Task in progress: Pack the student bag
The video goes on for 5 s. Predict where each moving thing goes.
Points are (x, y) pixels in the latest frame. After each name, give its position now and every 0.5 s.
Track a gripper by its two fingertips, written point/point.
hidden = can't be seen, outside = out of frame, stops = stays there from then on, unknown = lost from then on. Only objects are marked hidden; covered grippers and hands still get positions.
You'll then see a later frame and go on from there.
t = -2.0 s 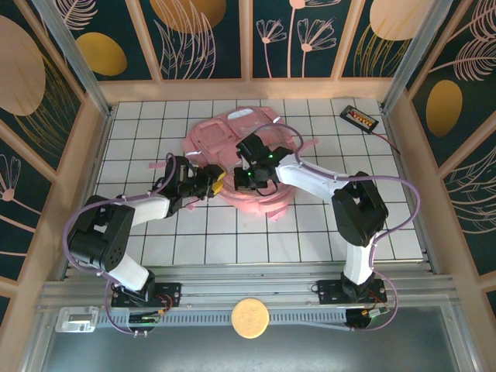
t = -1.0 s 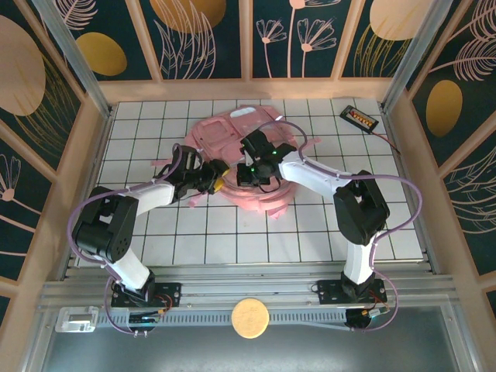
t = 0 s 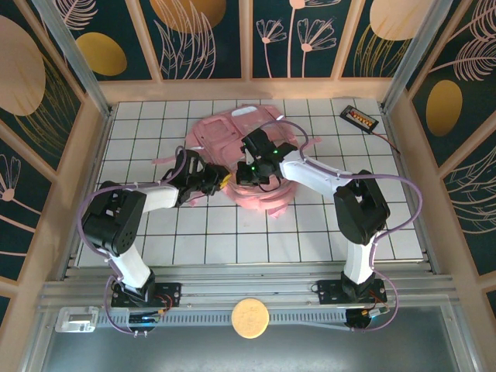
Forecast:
robot's left gripper: (228, 177)/(229, 174) (229, 176)/(229, 176) (227, 175)/(227, 175) (218, 171)/(218, 171) (199, 168)/(208, 159) (205, 177)/(209, 166) (220, 179)/(223, 167) (220, 183)/(223, 171) (223, 175)/(223, 175) stops
robot's right gripper: (239, 183)/(239, 183) (251, 182)/(251, 182) (264, 175)/(264, 175) (251, 180)/(252, 180) (234, 179)/(234, 179) (233, 177)/(233, 177) (233, 177)/(233, 177) (233, 177)/(233, 177) (233, 176)/(233, 176) (251, 173)/(251, 173) (272, 171)/(272, 171)

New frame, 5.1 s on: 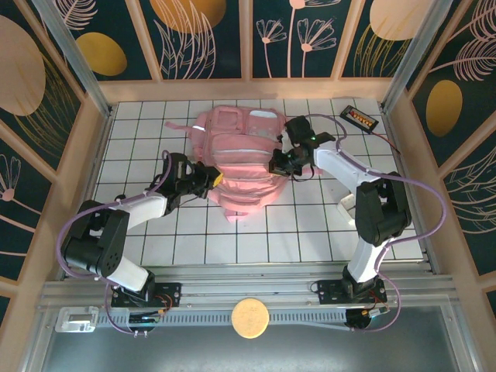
pink backpack: (245, 157) (249, 157) (252, 157) stops
robot's left gripper: (220, 174)/(220, 174) (209, 160)/(211, 154) (200, 159)/(207, 147) (210, 179)/(215, 167) (221, 178)/(226, 166) (225, 175)/(231, 164) (227, 172)/(228, 170) (228, 171)/(228, 171) stops
robot's right gripper: (271, 172)/(271, 172) (247, 182)/(247, 182) (241, 182)/(241, 182) (241, 181)/(241, 181) (241, 181)/(241, 181) (241, 181)/(241, 181) (240, 181)/(241, 181) (241, 181)/(241, 181) (247, 179)/(247, 179) (262, 176)/(262, 176) (263, 176)/(264, 176)

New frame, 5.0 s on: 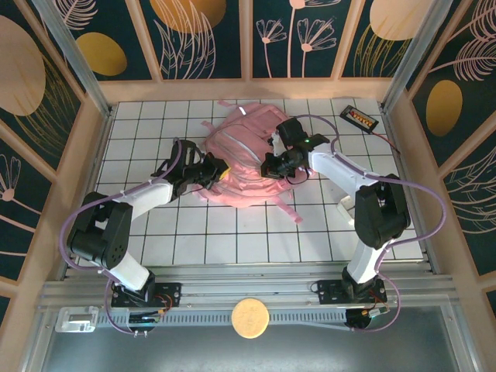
robot's left gripper: (228, 168)/(228, 168) (231, 169)/(231, 169) (230, 170)/(230, 170) (224, 172)/(224, 172) (223, 177)/(225, 172) (213, 182)/(223, 162) (181, 182)/(195, 164) (133, 178)/(155, 163) (127, 188)/(153, 174) (123, 187)/(151, 176) (129, 175)/(156, 167)
robot's right gripper: (263, 176)/(263, 176) (271, 170)/(272, 170) (271, 169)/(274, 169) (288, 158)/(298, 160) (296, 139)/(306, 143) (300, 131)/(315, 137) (305, 126)/(330, 125) (317, 130)/(345, 125) (334, 159)/(359, 163) (332, 159)/(356, 162) (331, 157)/(354, 161)

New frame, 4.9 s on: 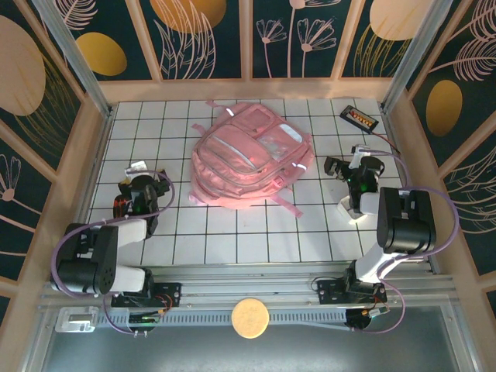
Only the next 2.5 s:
robot's left gripper: (129, 180)/(156, 172) (132, 166)/(159, 161) (133, 172)/(160, 168) stops
robot's right gripper: (331, 158)/(354, 162) (330, 157)/(354, 161) (330, 157)/(353, 161) (330, 168)/(354, 170) (333, 170)/(358, 171) (333, 165)/(358, 167)

